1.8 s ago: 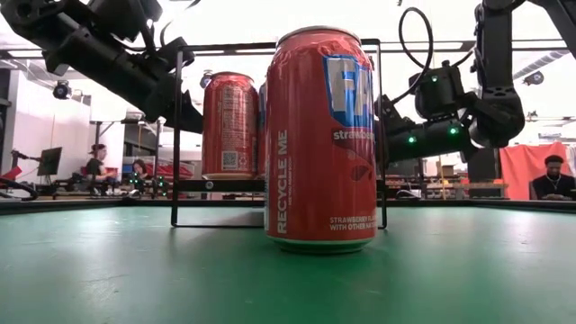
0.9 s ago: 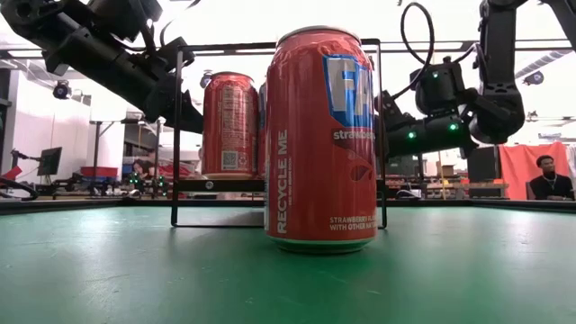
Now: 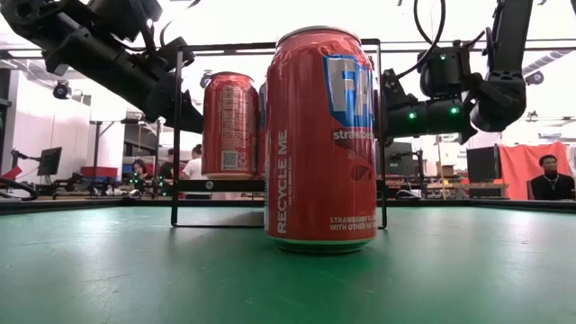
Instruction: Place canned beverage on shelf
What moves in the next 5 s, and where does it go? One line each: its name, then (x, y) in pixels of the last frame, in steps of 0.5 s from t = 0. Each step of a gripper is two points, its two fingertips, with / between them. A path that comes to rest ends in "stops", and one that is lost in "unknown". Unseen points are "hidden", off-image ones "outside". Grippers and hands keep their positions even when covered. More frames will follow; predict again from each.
left gripper: (218, 135)/(212, 129) (218, 135)/(212, 129) (218, 135)/(212, 129) (218, 135)/(212, 128) (218, 134)/(212, 128) (218, 133)/(212, 127) (217, 127)/(212, 122) (211, 96)/(206, 95) (199, 40)/(194, 43) (193, 5)/(187, 10) outside
right gripper: (320, 126)/(328, 131) (321, 110)/(330, 115) (328, 99)/(337, 103) (333, 123)/(341, 127) (337, 142)/(344, 146) (336, 140)/(343, 144) (337, 135)/(345, 139) (345, 111)/(352, 115) (356, 55)/(366, 60) (364, 12)/(375, 17) outside

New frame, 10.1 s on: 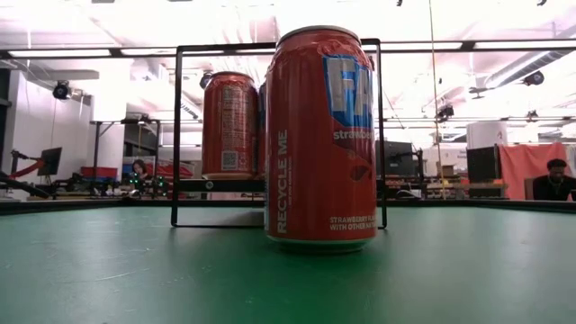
green soda can: hidden hidden hidden hidden hidden hidden (341, 4) (329, 18) hidden hidden hidden
right gripper: outside outside outside outside outside outside outside (320, 22)/(329, 30) (317, 65)/(326, 70) (320, 95)/(328, 100) (320, 124)/(328, 129)

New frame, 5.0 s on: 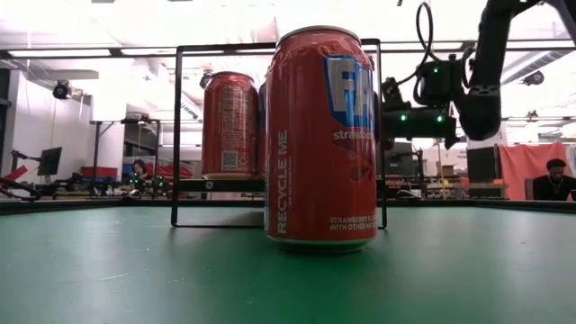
right gripper: (320, 124)/(328, 129) (318, 133)/(327, 137) (317, 142)/(326, 146) (316, 144)/(325, 148) (315, 146)/(324, 149) (313, 149)/(322, 152) (311, 151)/(320, 155) (310, 150)/(320, 153) (309, 146)/(320, 150) (308, 142)/(320, 146) (310, 129)/(322, 134)

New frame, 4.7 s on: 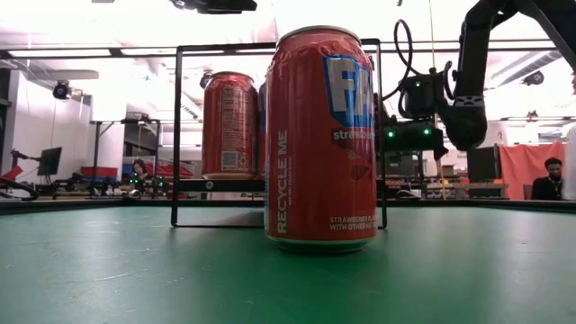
left gripper: (256, 5)/(242, 11) (256, 6)/(242, 11) (256, 7)/(242, 12) (255, 13)/(241, 18) (253, 25)/(238, 28) (249, 48)/(236, 49) (239, 52)/(227, 53) stops
right gripper: (308, 140)/(320, 145) (311, 121)/(323, 126) (315, 101)/(327, 106) (325, 107)/(336, 112) (333, 127)/(344, 131) (333, 122)/(345, 126) (326, 126)/(340, 129) (326, 126)/(340, 129) (325, 125)/(339, 128) (324, 124)/(339, 127) (317, 103)/(332, 106)

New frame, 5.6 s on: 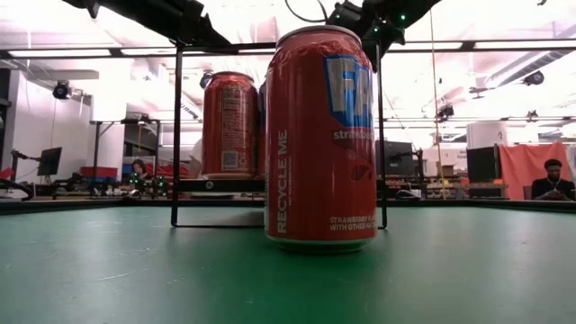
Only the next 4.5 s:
right gripper: (311, 104)/(325, 108) (309, 107)/(323, 111) (308, 110)/(322, 113) (316, 121)/(330, 125) (319, 125)/(333, 129) (320, 125)/(334, 129) (321, 115)/(336, 119) (317, 113)/(332, 116) (314, 110)/(328, 114) (311, 108)/(325, 112)

